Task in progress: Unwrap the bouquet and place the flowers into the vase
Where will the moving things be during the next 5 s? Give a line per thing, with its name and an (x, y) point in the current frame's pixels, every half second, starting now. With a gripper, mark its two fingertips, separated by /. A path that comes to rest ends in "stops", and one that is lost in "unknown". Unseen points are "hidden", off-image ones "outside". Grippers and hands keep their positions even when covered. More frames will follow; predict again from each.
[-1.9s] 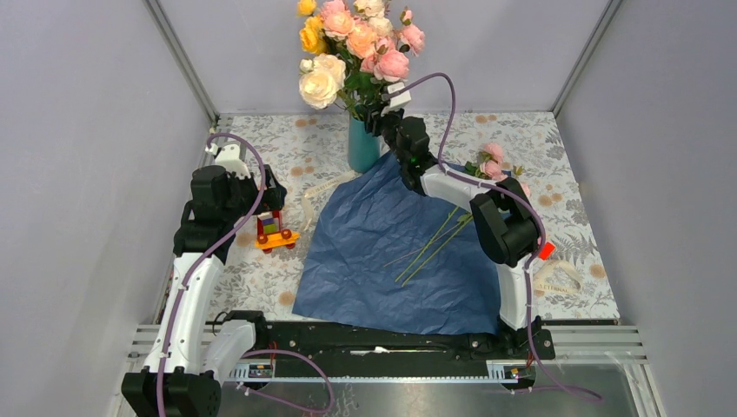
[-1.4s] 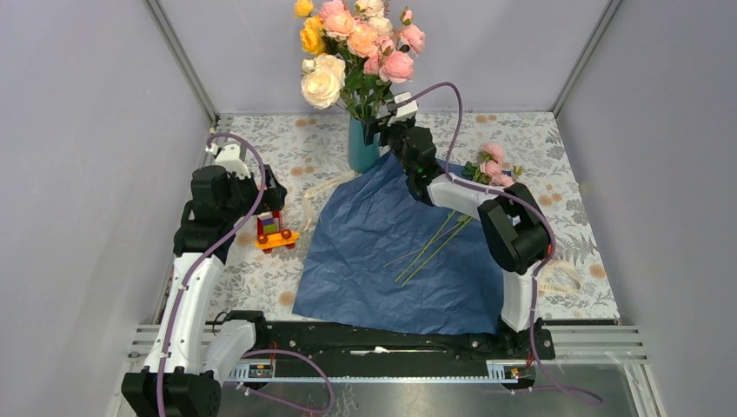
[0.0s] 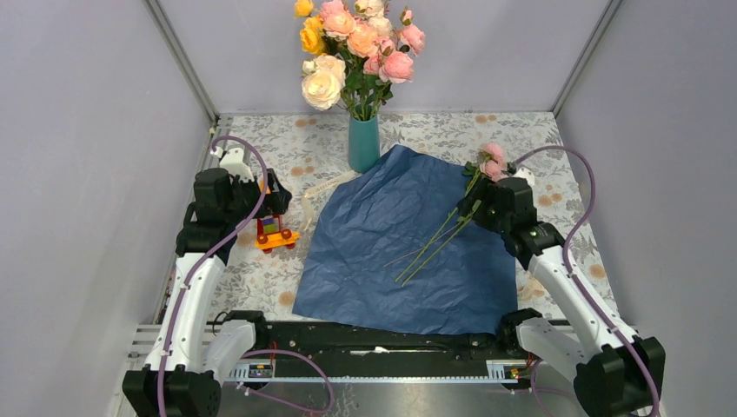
pink rose stem with leaves and bud: (473, 223) (473, 223) (473, 223) (473, 223) (478, 219) (489, 211) (490, 202) (471, 194) (441, 185) (420, 175) (417, 176)
robot's left gripper: (260, 197)/(290, 194) (260, 197)/(290, 194) (260, 197)/(290, 194) (260, 197)/(290, 194) (260, 197)/(290, 194) (260, 197)/(290, 194) (262, 196)/(292, 194) (314, 218)/(337, 218) (386, 248)/(401, 256) (407, 253)/(413, 257) (412, 257)/(413, 258)
robot's right gripper: (459, 203)/(482, 214) (455, 226)/(467, 235) (454, 227)/(461, 233) (456, 229)/(461, 232) (461, 227)/(461, 227) (471, 223)/(471, 223) (477, 214)/(477, 214) (462, 215)/(462, 215) (427, 211)/(427, 211) (407, 204)/(407, 204) (402, 199)/(409, 200)

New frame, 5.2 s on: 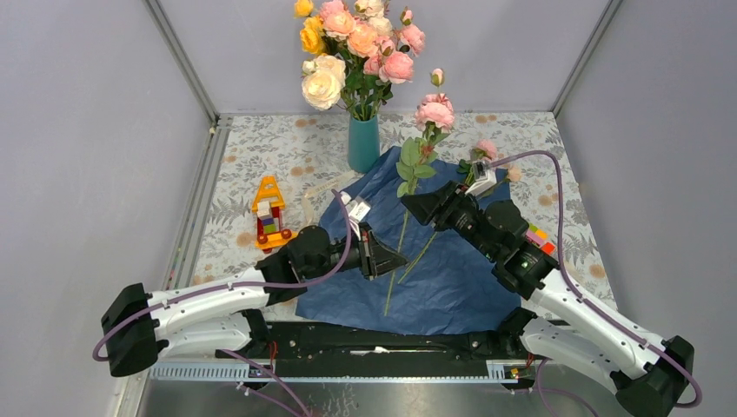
pink rose stem with leaves and bud: (416, 176) (413, 176) (412, 176) (412, 174) (414, 151) (393, 95) (380, 72) (367, 48) (359, 49) (357, 62) (359, 61)
robot's left gripper: (409, 260)/(409, 260) (407, 261)/(407, 261) (407, 262)/(407, 262) (403, 259)/(407, 264) (350, 223)/(373, 229) (275, 198)/(306, 198) (255, 196)/(288, 193) stops
robot's right gripper: (403, 196)/(414, 198) (407, 171)/(420, 173) (407, 168)/(412, 168) (406, 168)/(406, 168) (412, 158)/(412, 158) (382, 100)/(382, 100) (359, 45)/(359, 45) (348, 13)/(348, 13) (347, 44)/(347, 44) stops

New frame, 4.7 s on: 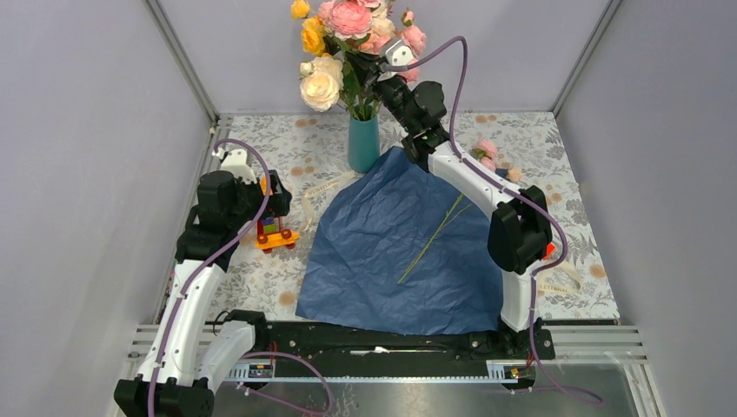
pink rose stem with leaves and bud: (357, 65) (360, 58) (365, 53) (368, 52) (368, 52) (367, 59) (365, 67) (365, 75) (368, 83) (369, 87) (370, 89)
robot's right gripper: (347, 51)/(347, 51) (352, 43)/(352, 43) (358, 34)/(358, 34) (365, 26)/(365, 26) (365, 28)/(365, 28) (356, 43)/(356, 43) (356, 62)/(356, 62) (358, 82)/(358, 82) (361, 91)/(361, 91) (361, 103)/(366, 100) (358, 126)/(375, 116)

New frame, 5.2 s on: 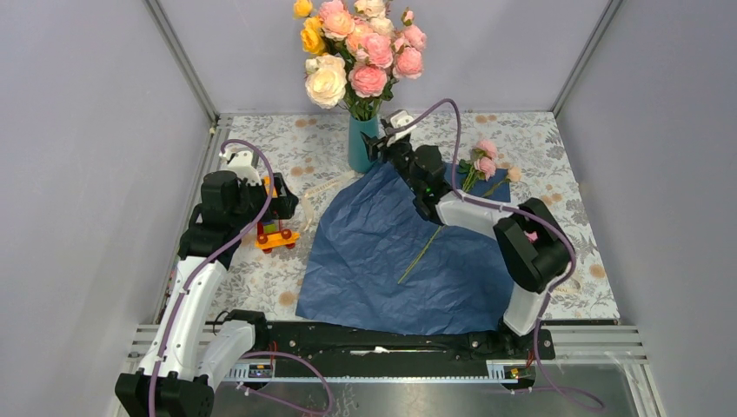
cream rose with thin stem: (464, 215) (464, 215) (464, 215) (464, 215) (464, 215) (464, 215) (464, 215) (466, 215) (476, 211) (499, 194) (522, 165)
robot's right gripper: (361, 132)/(380, 120) (417, 148)/(443, 141) (479, 175)/(499, 184) (484, 186)/(495, 199) (489, 187)/(497, 198) (490, 178)/(497, 187) (490, 188)/(493, 192) (492, 193)/(492, 193) (511, 179)/(511, 179) (538, 167)/(538, 167) (566, 135)/(566, 135)

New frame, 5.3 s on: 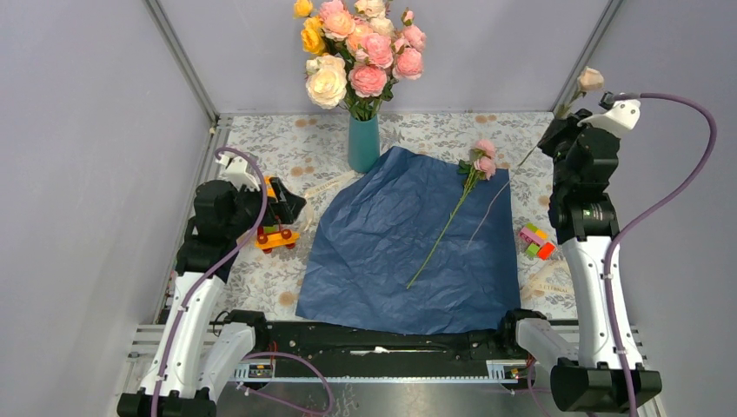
cream rose with thin stem: (537, 146) (454, 162) (399, 184) (377, 193) (368, 191) (363, 190) (361, 189) (382, 172) (365, 96) (359, 49) (358, 48)
robot's left gripper: (276, 199)/(304, 199) (305, 201)/(324, 209) (372, 215)/(382, 229) (390, 219)/(390, 220) (383, 218)/(383, 218) (382, 217)/(382, 217) (382, 217)/(382, 218) (351, 208)/(372, 226) (273, 192)/(303, 191) (248, 198)/(281, 194) (244, 199)/(278, 193)
robot's right gripper: (556, 120)/(556, 120) (459, 132)/(459, 132) (385, 169)/(385, 169) (374, 180)/(374, 180) (372, 191)/(379, 177) (358, 198)/(365, 185) (358, 194)/(358, 194) (378, 177)/(378, 177) (361, 90)/(361, 90) (350, 41)/(350, 41) (351, 29)/(351, 29)

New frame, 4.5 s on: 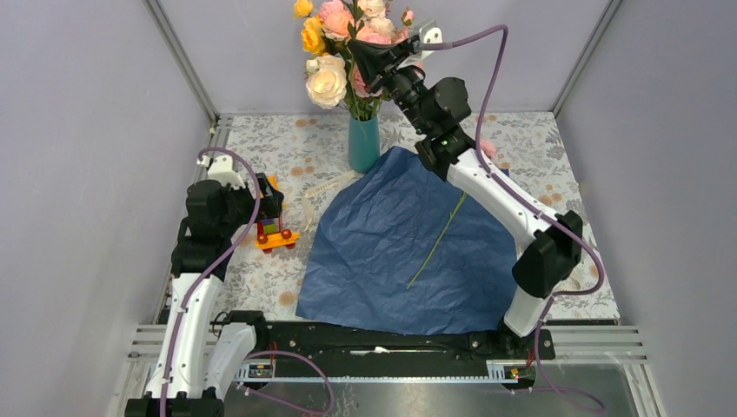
cream rose with thin stem: (359, 48) (358, 48) (357, 50) (362, 70) (401, 26) (386, 6) hidden (350, 26) (352, 41) (353, 50) (351, 52)
robot's left gripper: (248, 198)/(281, 194) (244, 199)/(278, 193) (244, 199)/(277, 193) (269, 192)/(297, 190) stops
robot's right gripper: (350, 41)/(350, 41) (351, 29)/(351, 29) (347, 37)/(347, 37) (356, 64)/(356, 64) (404, 8)/(404, 8) outside outside (334, 18)/(334, 18) (345, 34)/(345, 34) (348, 38)/(348, 38) (346, 41)/(346, 41)

